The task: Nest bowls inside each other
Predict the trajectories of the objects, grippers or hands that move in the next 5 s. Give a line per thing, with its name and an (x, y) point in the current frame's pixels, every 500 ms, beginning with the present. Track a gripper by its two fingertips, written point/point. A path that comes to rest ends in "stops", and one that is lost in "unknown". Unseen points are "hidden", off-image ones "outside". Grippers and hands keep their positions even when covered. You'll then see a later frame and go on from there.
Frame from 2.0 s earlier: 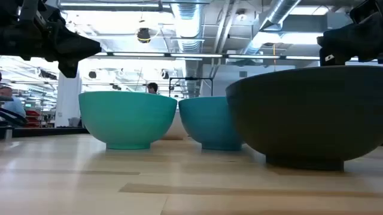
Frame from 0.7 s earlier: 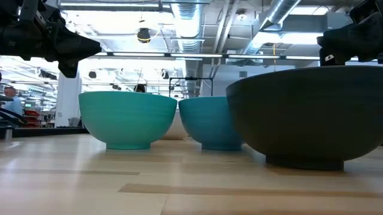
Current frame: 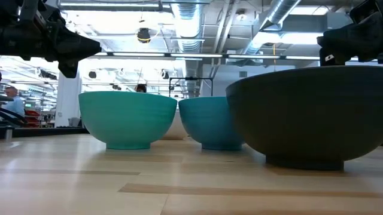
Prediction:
robot's left gripper: (101, 51)/(100, 48) (102, 45)/(101, 41) (102, 45)/(101, 41) (103, 46)/(102, 41) outside outside outside (150, 14)/(151, 12) (174, 29)/(174, 26) (179, 21)/(178, 19) (179, 19)/(179, 16)
robot's right gripper: (324, 36)/(317, 41) (327, 27)/(319, 32) (328, 11)/(320, 17) outside outside outside outside (268, 18)/(266, 23) (270, 62)/(271, 64) (284, 73)/(286, 74) (284, 95)/(285, 96)

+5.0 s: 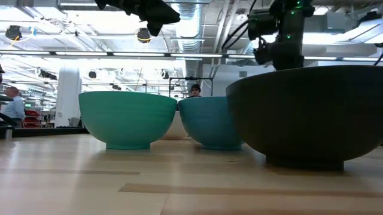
dark gray bowl: hidden hidden hidden hidden hidden hidden hidden (259, 86) (247, 59) (239, 55) (241, 67)
robot's left gripper: (179, 19)/(179, 16) (179, 19)/(179, 16) (179, 19)/(179, 16) (179, 21)/(178, 19) (179, 21)/(178, 18) (178, 22)/(178, 19) (178, 21)/(177, 19) (178, 21)/(178, 19) (178, 22)/(177, 19) outside outside
robot's right gripper: (284, 95)/(285, 96) (283, 100)/(284, 101) (281, 109)/(283, 110) (275, 115)/(277, 116) (273, 118)/(275, 119) (272, 125)/(272, 125) (274, 121)/(274, 121) (252, 75)/(252, 75) (247, 46)/(247, 46) (234, 44)/(234, 44) (231, 56)/(231, 56)

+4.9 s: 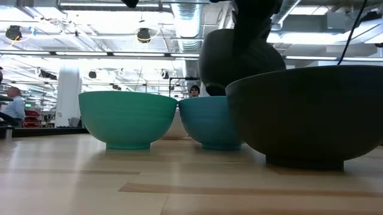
blue bowl: (221, 122) (224, 122) (228, 122) (230, 122) (230, 122) (238, 122) (253, 123) stops
dark gray bowl: (242, 65) (238, 72) (231, 85) (229, 90) (229, 90) (238, 92) (253, 94) (250, 96) (251, 101) (251, 106) (251, 108)
black bowl: (308, 116) (308, 116) (333, 113) (344, 112) (344, 112) (344, 112) (344, 112) (344, 112) (346, 112) (349, 112) (351, 112)
robot's right gripper: (234, 53)/(234, 54) (231, 63)/(231, 63) (234, 87)/(234, 89) (230, 71)/(230, 76) (237, 65)/(236, 70) (240, 71)/(240, 71) (258, 74)/(258, 74) (253, 78)/(253, 78) (254, 93)/(254, 94) (265, 87)/(262, 91) (258, 55)/(256, 60)

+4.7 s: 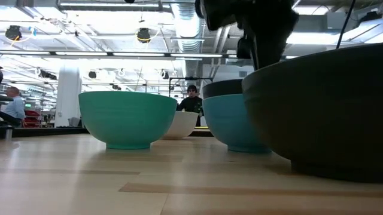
robot's right gripper: (267, 79)/(264, 83) (275, 56)/(273, 61) (294, 28)/(290, 34) (360, 51)/(353, 57) (359, 81)/(355, 85) (327, 82)/(327, 86) (324, 85)/(324, 89) (327, 85)/(328, 88) (327, 98)/(328, 101) (342, 101)/(342, 104) (339, 103)/(339, 103)

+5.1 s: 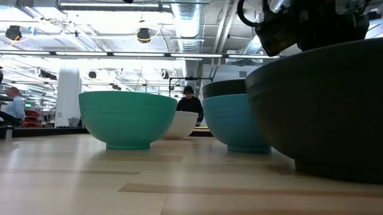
dark gray bowl: (251, 108) (251, 108) (251, 108) (251, 108) (253, 108) (255, 108) (254, 107) (258, 105) stops
black bowl: (357, 109) (320, 90) (283, 71) (247, 52) (254, 60) (261, 72) (255, 79) (258, 87) stops
robot's right gripper: (339, 103)/(339, 103) (329, 43)/(329, 43) (280, 37)/(280, 37) (257, 48)/(257, 48) (264, 54)/(264, 54) (265, 62)/(265, 62) (267, 73)/(267, 73) (262, 79)/(262, 79) (260, 87)/(262, 89) (263, 65)/(265, 69) outside

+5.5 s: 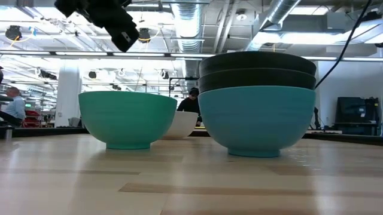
green bowl: (128, 119) (128, 119) (128, 119) (128, 119) (128, 119) (127, 115) (123, 86) (161, 25) (197, 4) (226, 8) (247, 14)
robot's left gripper: (134, 26)/(131, 22) (134, 30)/(130, 26) (133, 42)/(130, 37) (131, 85)/(130, 83) (120, 97)/(118, 95) (125, 115)/(124, 114) (139, 96)/(139, 96) (175, 38)/(175, 38) (192, 31)/(192, 31) (228, 31)/(228, 31) (234, 42)/(234, 42)
robot's right gripper: outside outside outside outside outside outside outside outside outside outside/(379, 33) outside/(378, 44)

